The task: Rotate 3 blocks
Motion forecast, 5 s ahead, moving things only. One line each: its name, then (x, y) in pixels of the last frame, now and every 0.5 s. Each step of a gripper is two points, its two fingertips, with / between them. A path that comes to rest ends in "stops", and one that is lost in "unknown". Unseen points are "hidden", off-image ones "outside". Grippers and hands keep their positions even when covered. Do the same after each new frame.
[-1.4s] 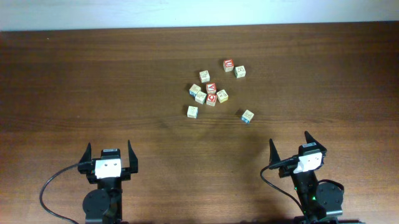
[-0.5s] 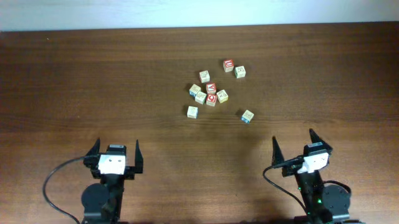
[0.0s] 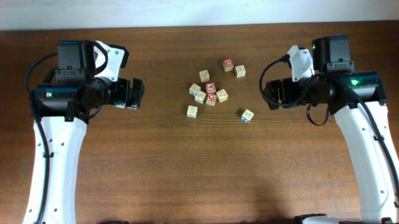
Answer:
wooden block with blue face: (247, 116) (252, 127) (256, 138) (257, 143) (253, 145) (246, 147) stops
plain cream letter block: (240, 72) (240, 72) (240, 72) (240, 72) (240, 72) (242, 74) (238, 102) (225, 151) (230, 149) stops
red letter U block: (228, 65) (228, 65) (228, 65) (228, 65) (228, 65) (228, 65) (228, 65) (228, 65) (228, 65) (221, 100) (211, 144)
robot's left gripper: (109, 83)/(143, 89) (114, 83)/(146, 87) (113, 81)/(146, 85) (113, 80)/(146, 85) (113, 79)/(145, 83) (112, 78)/(145, 83) (112, 78)/(145, 83) (109, 78)/(142, 82) (109, 76)/(142, 80) (109, 78)/(142, 82) (108, 71)/(142, 75)
robot's right gripper: (264, 95)/(294, 89) (243, 106)/(261, 112) (251, 130)/(259, 129) (260, 117)/(270, 119) (261, 133)/(261, 133) (225, 67)/(244, 64) (243, 76)/(249, 76) (224, 149)/(235, 147) (222, 50)/(241, 46) (230, 61)/(236, 60) (207, 141)/(213, 140)

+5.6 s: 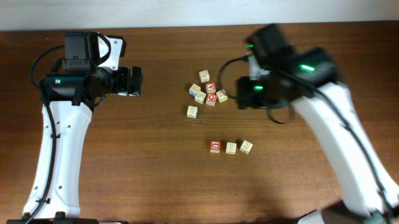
wooden block with blue face: (246, 147) (246, 147) (245, 147) (244, 146) (244, 147) (244, 149) (232, 148) (226, 147) stops
plain cream letter block: (231, 148) (231, 148) (231, 148) (231, 148) (231, 148) (231, 148) (222, 148) (217, 148) stops
red letter U block: (215, 147) (215, 147) (215, 147) (215, 147) (215, 147) (215, 147) (210, 148) stops
robot's left gripper: (108, 74)/(142, 78) (108, 74)/(142, 78) (108, 75)/(142, 78) (108, 76)/(142, 80) (108, 76)/(142, 80) (108, 76)/(142, 80) (110, 76)/(143, 80) (102, 70)/(138, 71) (97, 78)/(132, 73) stops
robot's right gripper: (236, 99)/(255, 99) (243, 143)/(257, 149) (239, 151)/(251, 151) (249, 133)/(250, 132) (243, 140)/(245, 140) (269, 149)/(269, 149) (235, 146)/(235, 146) (212, 113)/(215, 113) (205, 138)/(205, 138) (204, 138)/(204, 138) (199, 147)/(199, 147)

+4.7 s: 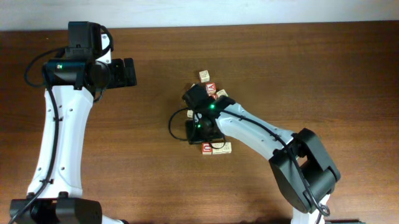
wooden block with blue face: (226, 147) (227, 147) (227, 147) (228, 147) (229, 147) (229, 148) (228, 148) (220, 144) (212, 143) (206, 144) (206, 144)
plain cream letter block: (217, 148) (218, 148) (218, 148) (218, 148) (220, 148) (219, 148) (218, 148) (212, 146) (207, 145) stops
robot's left gripper: (98, 78)/(132, 73) (98, 78)/(132, 74) (107, 98)/(140, 93) (193, 143)/(193, 143) (205, 151)/(205, 151) (205, 149)/(205, 149) (204, 148)/(204, 148) (199, 149)/(199, 149) (196, 150)/(196, 150) (197, 149)/(197, 149) (148, 105)/(166, 103)
robot's right gripper: (196, 138)/(196, 138) (201, 147)/(201, 147) (243, 93)/(243, 93) (245, 129)/(245, 129) (243, 144)/(243, 144) (235, 149)/(235, 149) (234, 150)/(234, 150) (226, 144)/(226, 144) (215, 141)/(215, 141) (208, 144)/(208, 144) (230, 105)/(260, 98)

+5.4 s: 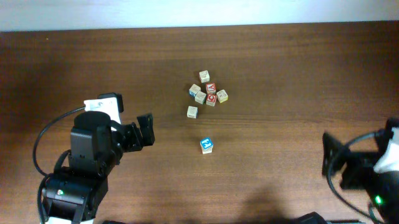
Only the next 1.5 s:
robot's left gripper: (115, 120)/(150, 115) (115, 120)/(150, 115) (97, 133)/(130, 125) (98, 140)/(134, 141)
robot's right gripper: (318, 137)/(366, 135) (284, 135)/(318, 133) stops

